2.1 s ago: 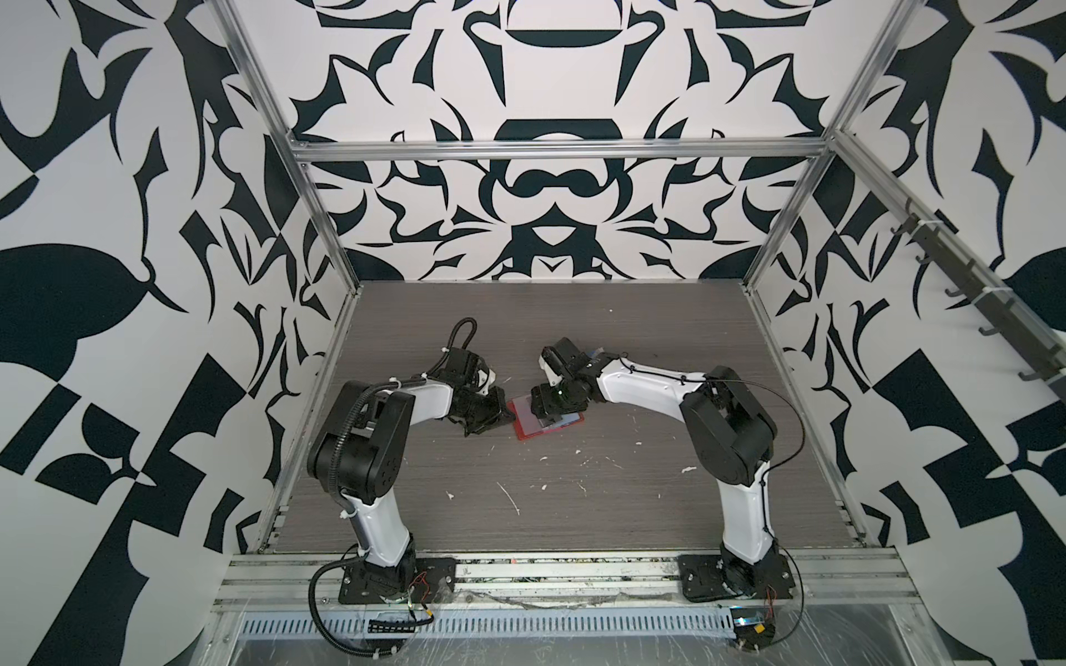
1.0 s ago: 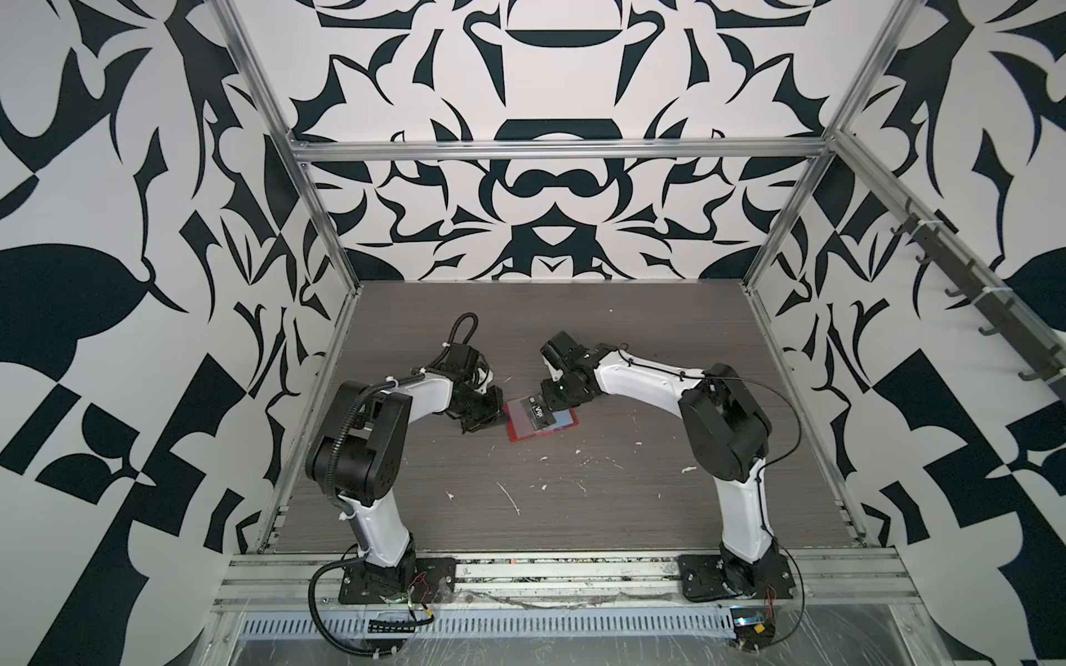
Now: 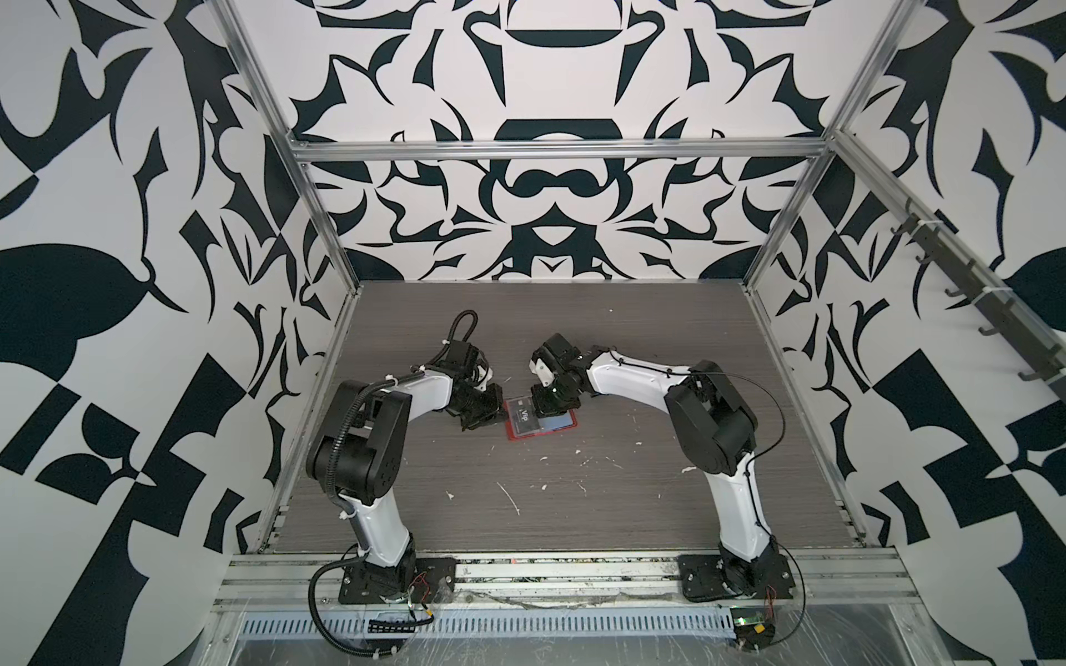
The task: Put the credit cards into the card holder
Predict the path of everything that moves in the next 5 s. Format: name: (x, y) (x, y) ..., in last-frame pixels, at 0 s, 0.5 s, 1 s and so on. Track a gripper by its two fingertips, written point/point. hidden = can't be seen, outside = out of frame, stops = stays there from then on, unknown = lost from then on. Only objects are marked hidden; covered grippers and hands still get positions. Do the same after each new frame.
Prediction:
left gripper: (506, 413)/(501, 420) (504, 405)/(499, 411) (506, 394)/(500, 401) (522, 386)/(516, 393) (541, 392)/(534, 399) stops

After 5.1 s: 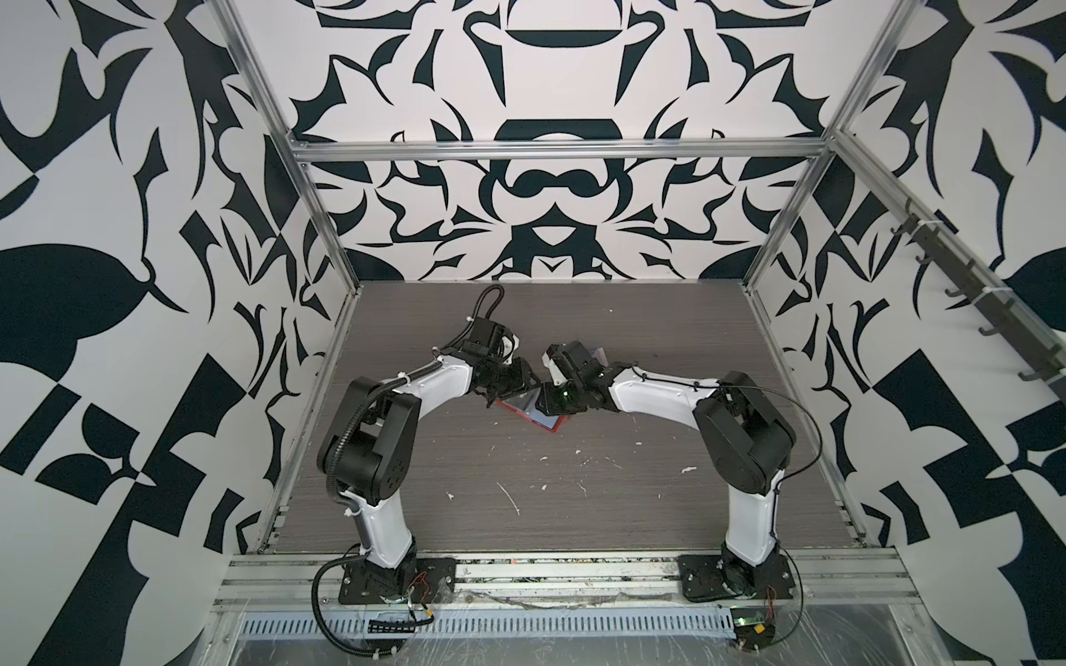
left gripper: (540, 385)/(533, 391) (528, 386)/(521, 393) (518, 386)/(511, 394) (516, 385)/(510, 393) (515, 389)/(509, 397) (511, 403)/(506, 410) (526, 379)/(519, 388) (564, 362)/(556, 369) (585, 358)/(577, 364) stops
right gripper: (538, 406)/(545, 413) (532, 404)/(539, 412) (529, 403)/(535, 411) (533, 403)/(538, 410) (536, 405)/(541, 412) (541, 407)/(546, 412) (551, 396)/(557, 403) (584, 372)/(592, 380) (598, 361)/(609, 369) stops

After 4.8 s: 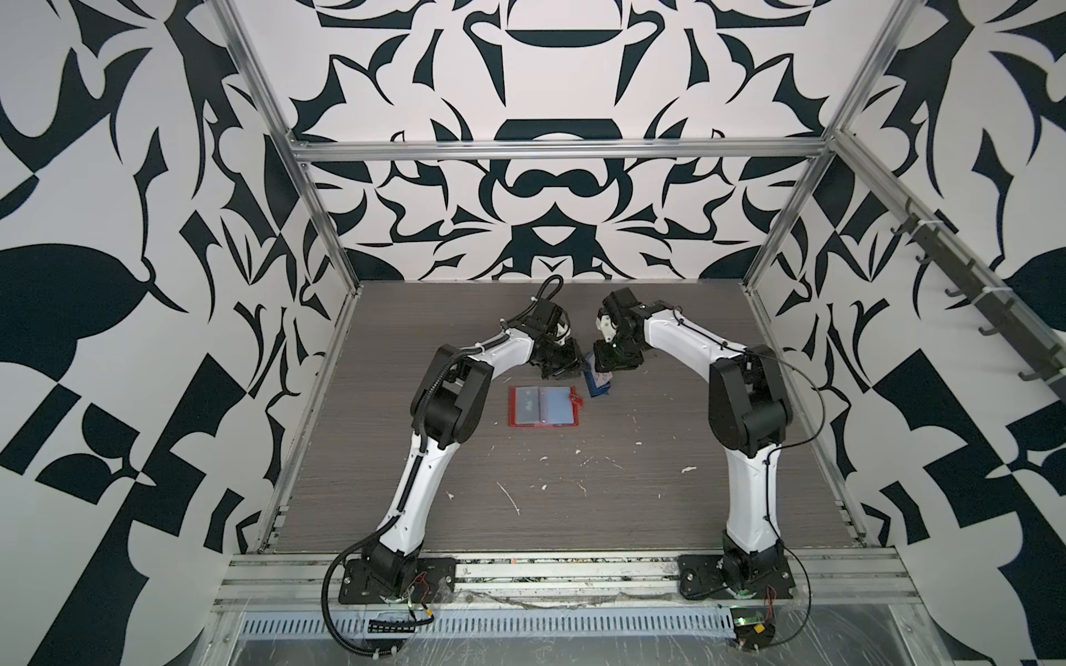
pale pink credit card: (600, 368) (600, 368) (600, 368) (600, 368) (600, 367) (601, 366) (604, 364) (604, 361) (584, 377) (563, 394) (554, 404)
left gripper: (585, 365)/(576, 371) (585, 365)/(576, 371) (585, 365)/(576, 371) (585, 365)/(576, 371) (585, 365)/(576, 371) (585, 365)/(576, 371) (585, 365)/(577, 371) (580, 368)/(572, 374) (547, 382)/(540, 389) (515, 397)/(508, 404) (508, 404)/(501, 410)
right gripper: (595, 366)/(606, 371) (596, 366)/(603, 370) (598, 366)/(602, 370) (598, 366)/(601, 370) (599, 365)/(602, 369) (601, 363)/(604, 366) (603, 360)/(607, 364) (602, 358)/(606, 361) (584, 374)/(587, 377) (565, 390)/(568, 394) (555, 399)/(558, 403)

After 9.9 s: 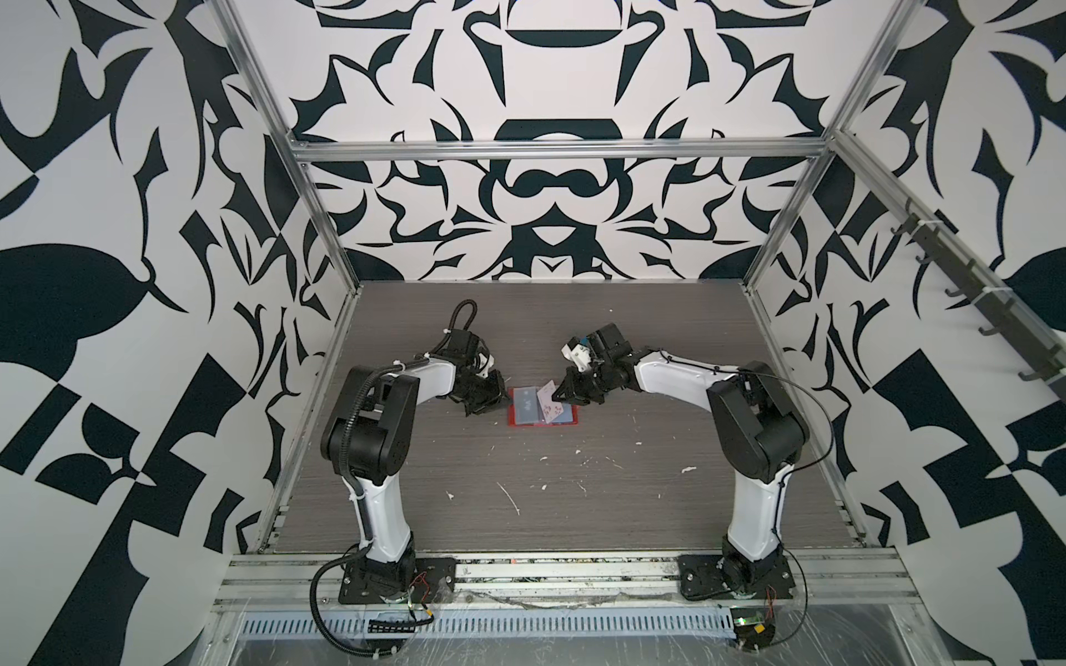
pale pink credit card: (551, 401) (551, 406) (545, 406) (542, 404) (540, 402) (538, 401) (538, 401) (538, 401) (536, 403) stops

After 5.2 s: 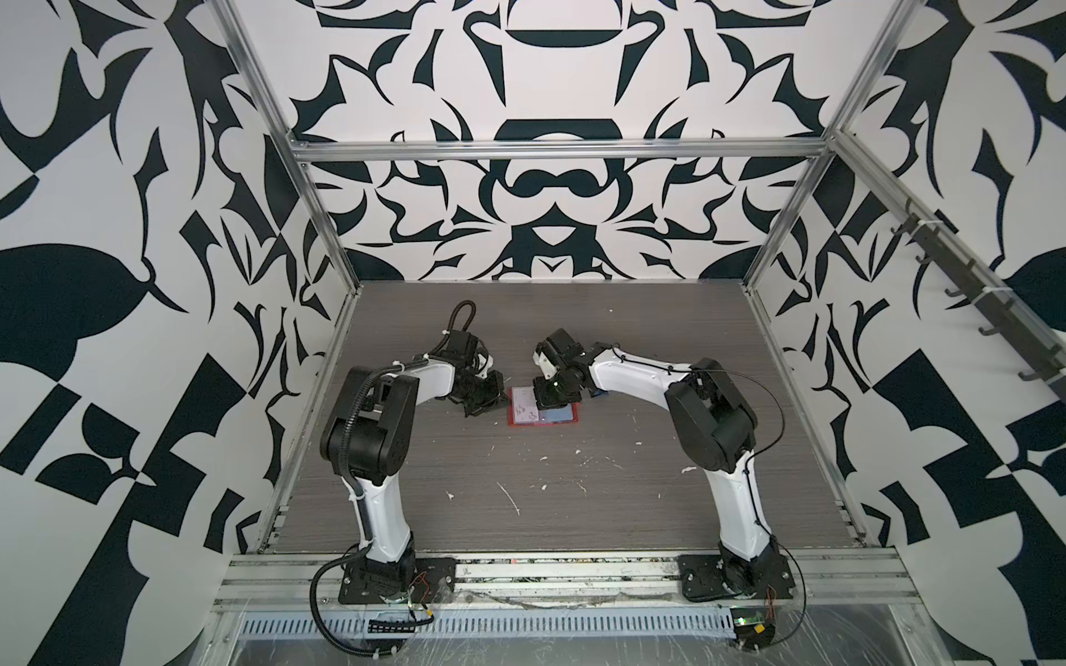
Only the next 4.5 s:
left gripper: (510, 400)/(503, 406) (508, 398)/(501, 404) (515, 391)/(508, 398) (545, 397)/(536, 403) (545, 398)/(536, 405) (545, 398)/(536, 405) (543, 398)/(535, 405) (543, 394)/(535, 400) (535, 385)/(528, 392) (526, 383)/(520, 390)
right gripper: (538, 405)/(543, 410) (545, 407)/(550, 412) (558, 411)/(563, 416) (558, 411)/(563, 416) (558, 411)/(563, 416) (558, 411)/(563, 416) (561, 413)/(566, 418) (556, 409)/(561, 414) (537, 401)/(544, 408) (531, 406)/(538, 413)

